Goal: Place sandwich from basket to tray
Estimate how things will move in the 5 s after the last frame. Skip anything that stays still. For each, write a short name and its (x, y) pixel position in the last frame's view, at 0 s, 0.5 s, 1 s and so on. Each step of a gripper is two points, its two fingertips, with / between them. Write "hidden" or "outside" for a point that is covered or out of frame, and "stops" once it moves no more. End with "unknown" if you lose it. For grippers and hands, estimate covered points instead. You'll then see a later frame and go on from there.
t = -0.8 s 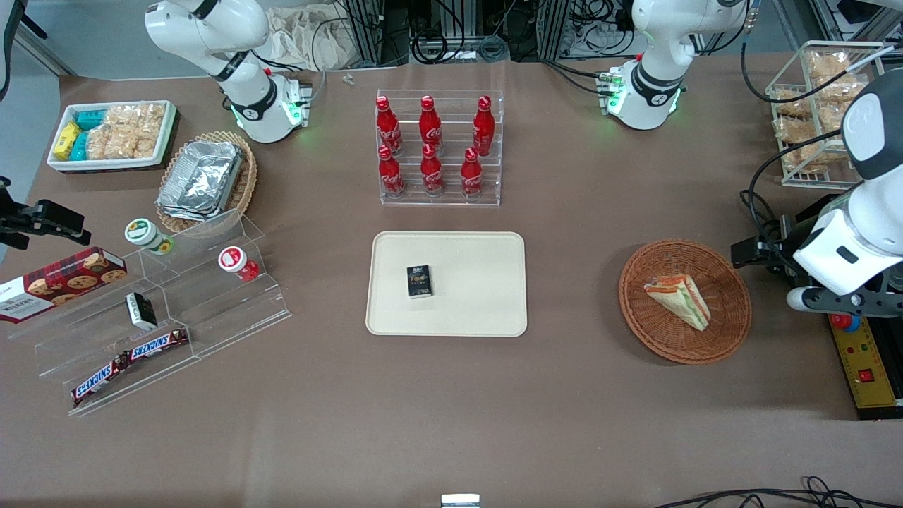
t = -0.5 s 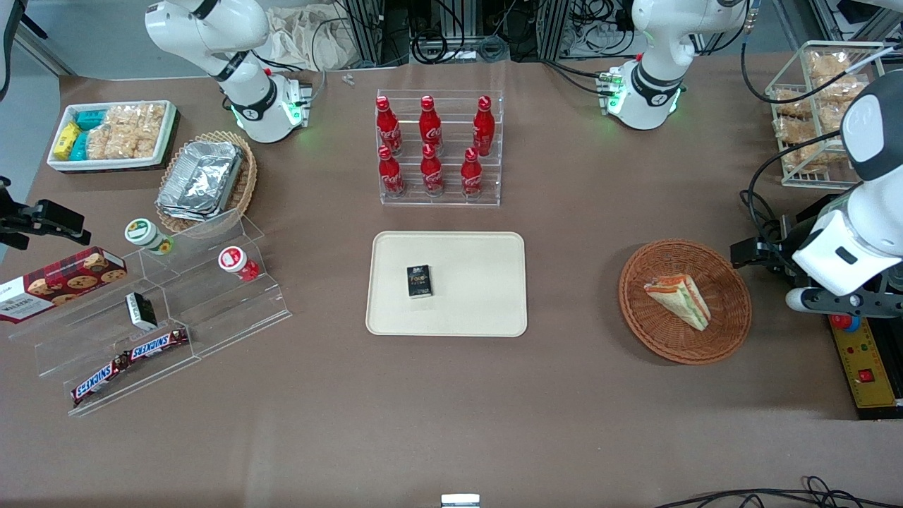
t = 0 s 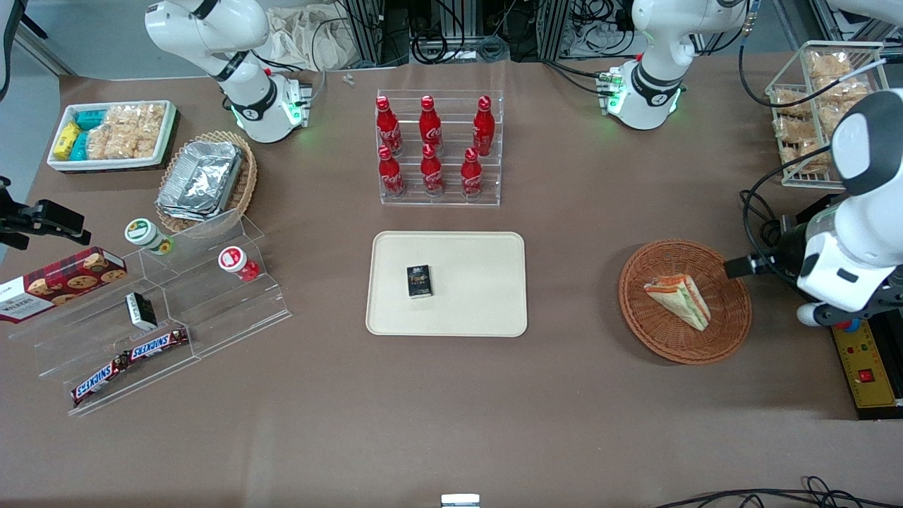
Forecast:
triangular sandwich: (680, 299) (680, 299) (680, 299) (680, 299) (680, 299) (680, 299) (630, 304) (579, 309) (529, 313) hidden hidden
robot gripper: (804, 294)/(815, 288) (720, 316)/(731, 302) (700, 326)/(711, 310) (691, 316)/(703, 301) (685, 312)/(697, 297) (679, 308)/(691, 294) (626, 310)/(641, 301) (572, 313)/(591, 309) (519, 316)/(540, 316) (504, 303)/(525, 303) (488, 291)/(509, 291)

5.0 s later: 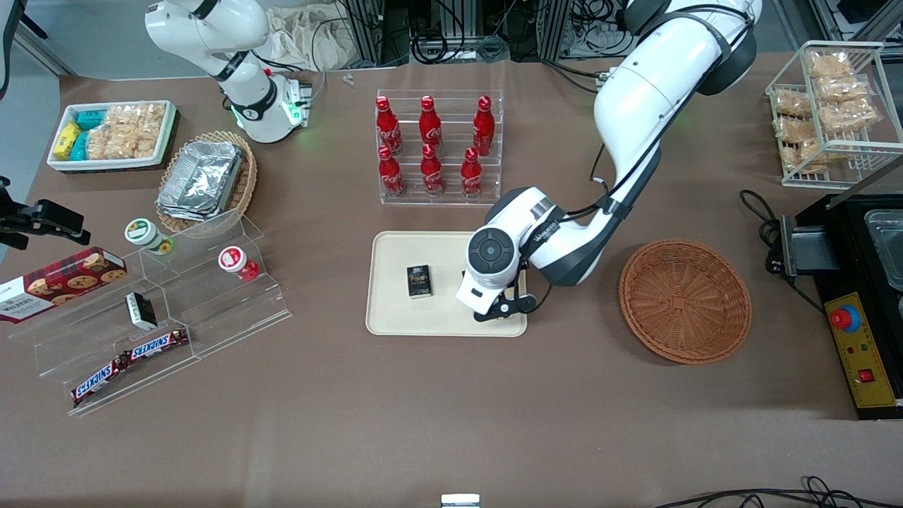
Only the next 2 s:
robot gripper: (488, 291)/(509, 291) (574, 286)/(595, 285) (660, 282)/(680, 279) (730, 266)/(747, 261) (769, 257)/(785, 251)

